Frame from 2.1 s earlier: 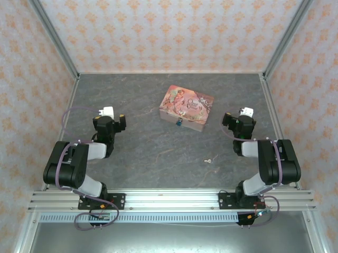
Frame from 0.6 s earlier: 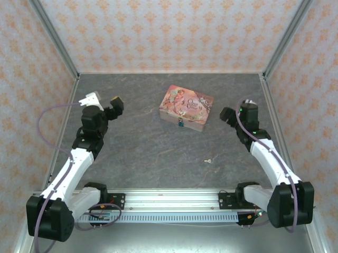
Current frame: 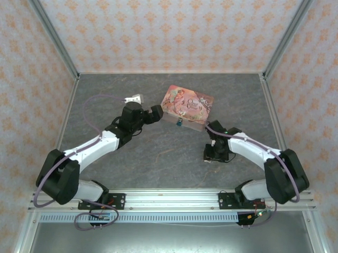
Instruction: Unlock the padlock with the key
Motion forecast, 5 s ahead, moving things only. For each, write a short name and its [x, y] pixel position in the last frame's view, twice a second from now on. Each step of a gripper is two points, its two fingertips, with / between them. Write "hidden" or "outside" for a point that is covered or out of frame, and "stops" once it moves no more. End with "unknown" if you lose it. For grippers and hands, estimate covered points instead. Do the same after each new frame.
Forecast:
small silver key: [208, 161] hidden hidden hidden hidden hidden [183, 82] [183, 87] hidden hidden hidden
robot's left gripper: [143, 112]/[159, 108] [145, 113]/[161, 110] [146, 112]/[162, 108] [146, 111]/[162, 107] [160, 96]/[168, 90] [176, 84]/[187, 96] [181, 85]/[188, 94] [184, 89]/[185, 90] [179, 100]/[179, 100] [173, 121]/[173, 121] [171, 124]/[171, 124]
robot's right gripper: [207, 158]/[214, 159] [208, 160]/[212, 160] [211, 159]/[211, 159] [203, 139]/[203, 139] [193, 95]/[193, 95] [188, 76]/[188, 76] [185, 84]/[185, 84] [185, 88]/[185, 88] [192, 100]/[197, 98] [189, 128]/[193, 119] [178, 132]/[180, 123]

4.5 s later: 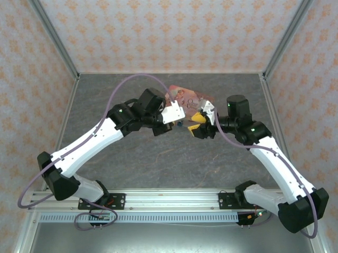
pink illustrated tin box: [186, 108] [186, 108] [186, 108] [186, 108] [186, 108] [186, 108] [186, 108] [184, 110] [173, 118] [164, 112] [164, 110]
small blue padlock: [180, 123] hidden hidden hidden [181, 123] [180, 123] [179, 123] [181, 127] [173, 135] [161, 129] [158, 127]
small silver key: hidden hidden hidden hidden hidden hidden [200, 106] [200, 109] [199, 109] [197, 110] [189, 104]
robot's left gripper: [173, 121]/[173, 121] [171, 124]/[171, 124] [172, 125]/[172, 125] [171, 124]/[172, 127] [150, 105]/[160, 118] [142, 96]/[156, 96] [160, 90]/[173, 87] [156, 101]/[168, 99] [141, 114]/[153, 111] [136, 104]/[148, 100] [129, 99]/[144, 96]
robot's right gripper: [189, 128]/[192, 119] [178, 132]/[180, 123] [177, 126]/[177, 123] [178, 126]/[178, 126] [191, 121]/[191, 121] [202, 105]/[202, 105] [203, 107]/[203, 107] [202, 110]/[202, 110] [202, 111]/[202, 111] [199, 112]/[199, 112] [195, 110]/[195, 110]

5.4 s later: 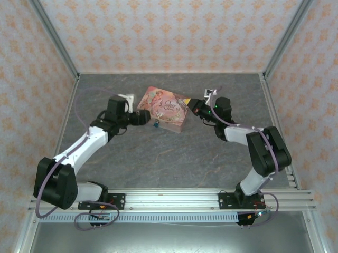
small silver key: [183, 100] [180, 103] [177, 106] stops
robot's left gripper: [134, 114]/[148, 113] [144, 125]/[156, 125] [151, 128]/[161, 128] [152, 126]/[161, 127] [155, 126]/[162, 127] [156, 126]/[162, 126] [159, 126]/[165, 127] [159, 125]/[163, 125] [157, 124]/[162, 124] stops
robot's right gripper: [186, 102]/[186, 102] [180, 101]/[180, 101] [179, 107]/[179, 107] stops

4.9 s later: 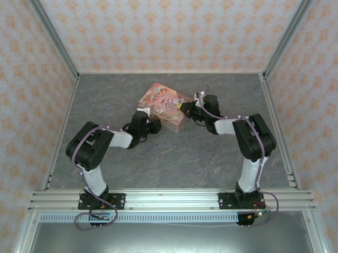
pink illustrated tin box: [166, 107] [169, 106] [171, 106] stops
small silver key: [177, 106] [182, 113] [182, 119] [180, 122] stops
robot's left gripper: [157, 123]/[160, 122] [164, 124]/[166, 123] [168, 121]/[170, 119] [171, 120]/[172, 118] [172, 121]/[173, 119] stops
robot's right gripper: [178, 107]/[178, 107] [184, 107]/[184, 107] [185, 121]/[185, 121] [183, 123]/[183, 123] stops

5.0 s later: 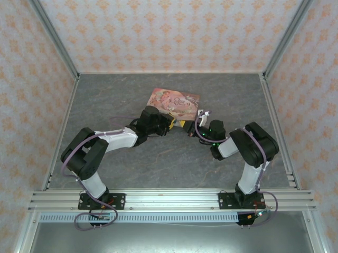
robot's left gripper: [174, 122]/[174, 120] [173, 121]/[174, 119] [173, 122]/[173, 120] [173, 120]/[174, 118] [172, 121]/[173, 119] [174, 124]/[175, 122] [174, 129]/[177, 124] [170, 132]/[174, 123] [173, 127]/[174, 122] stops
robot's right gripper: [181, 122]/[181, 122] [181, 122]/[181, 122] [179, 123]/[179, 123] [177, 121]/[177, 121] [176, 122]/[176, 122] [179, 126]/[179, 126] [180, 129]/[180, 129] [180, 128]/[180, 128] [178, 126]/[178, 126] [178, 125]/[179, 127] [185, 122]/[191, 122]

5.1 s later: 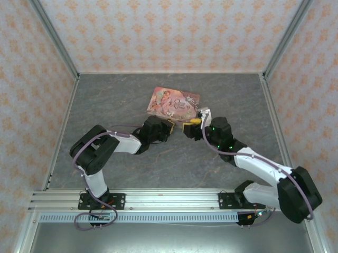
small silver key: [176, 125] [176, 126] hidden hidden hidden hidden hidden hidden [176, 133] stops
robot's left gripper: [173, 126]/[173, 125] [172, 126]/[172, 125] [172, 127]/[172, 126] [172, 127]/[172, 126] [172, 127]/[172, 127] [172, 128]/[172, 127] [171, 129]/[172, 127] [161, 126]/[164, 118] [141, 124]/[147, 114] [142, 120]/[150, 111] [146, 117]/[155, 109]
robot's right gripper: [184, 124]/[191, 121] [184, 140]/[190, 129] [178, 137]/[181, 129] [176, 133]/[178, 128] [175, 129]/[176, 127] [176, 128]/[176, 128] [176, 129]/[176, 129] [177, 131]/[177, 131] [177, 133]/[177, 133] [182, 132]/[185, 132] [184, 127]/[189, 127]

